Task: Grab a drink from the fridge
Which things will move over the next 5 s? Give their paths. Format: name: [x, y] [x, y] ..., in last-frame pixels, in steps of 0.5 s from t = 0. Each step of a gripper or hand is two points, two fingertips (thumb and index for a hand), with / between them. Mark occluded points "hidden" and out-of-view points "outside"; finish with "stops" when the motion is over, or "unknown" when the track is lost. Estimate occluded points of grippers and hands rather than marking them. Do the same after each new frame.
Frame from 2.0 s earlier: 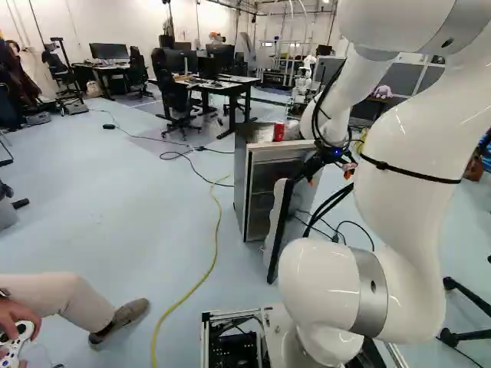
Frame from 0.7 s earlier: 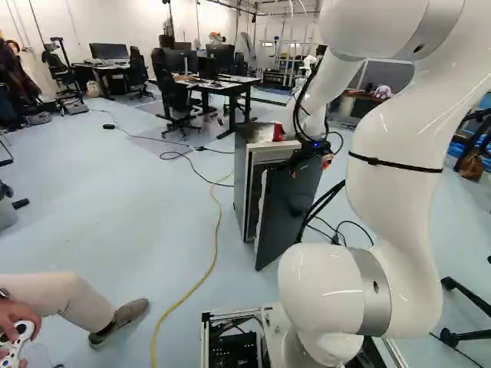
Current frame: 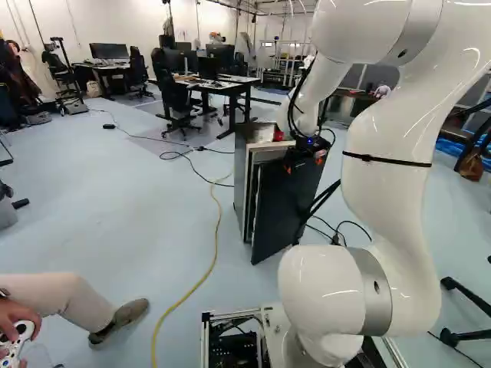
black mini fridge door: [286, 202] [285, 200] [285, 198] [284, 196] stops
human hand on the left: [15, 339]/[33, 338] [14, 340]/[32, 339] [14, 340]/[32, 339] [13, 340]/[32, 339] [10, 340]/[32, 339] [12, 340]/[32, 339] [10, 340]/[32, 339] [6, 341]/[32, 339] [3, 341]/[32, 339] stops
robot's right gripper: [290, 172]/[317, 164] [287, 169]/[313, 161] [284, 167]/[310, 159] [282, 165]/[307, 157] [281, 164]/[306, 156] [281, 164]/[306, 156] [281, 163]/[305, 154] [280, 161]/[304, 153] [280, 161]/[304, 153] [280, 167]/[306, 158] [277, 170]/[303, 163]

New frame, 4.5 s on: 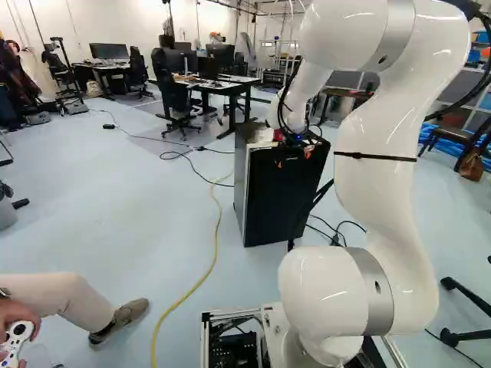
robot's right gripper: [280, 167]/[306, 158] [277, 170]/[303, 163] [266, 165]/[294, 163] [267, 154]/[295, 155] [269, 142]/[297, 145] [267, 134]/[294, 137] [266, 129]/[292, 132] stops

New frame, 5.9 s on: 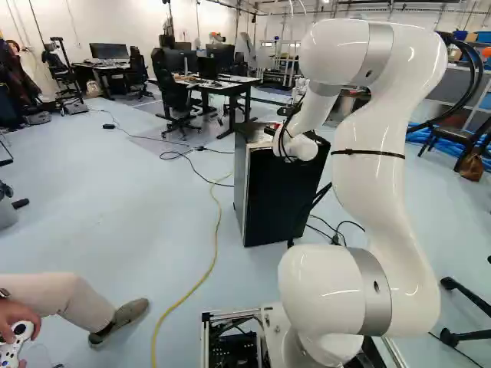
red soda can: [278, 132] [278, 132] [279, 129] [279, 123] [279, 121] [278, 121] [275, 126] [272, 133] [269, 146] [270, 157] [271, 164]
human hand on the left: [11, 342]/[33, 338] [8, 342]/[33, 338] [8, 342]/[33, 338] [12, 340]/[32, 339] [16, 336]/[29, 340] [11, 338]/[21, 341] [5, 324]/[17, 329] [1, 312]/[14, 319] [1, 308]/[13, 316] [2, 311]/[15, 318] [6, 312]/[18, 317]
robot's right gripper: [267, 127]/[291, 130] [268, 127]/[288, 129] [274, 124]/[283, 125] [275, 118]/[284, 118] [275, 115]/[284, 116] [273, 116]/[283, 117] [270, 119]/[280, 120] [267, 126]/[277, 127] [264, 139]/[276, 140] [263, 152]/[275, 152] [263, 161]/[275, 161]

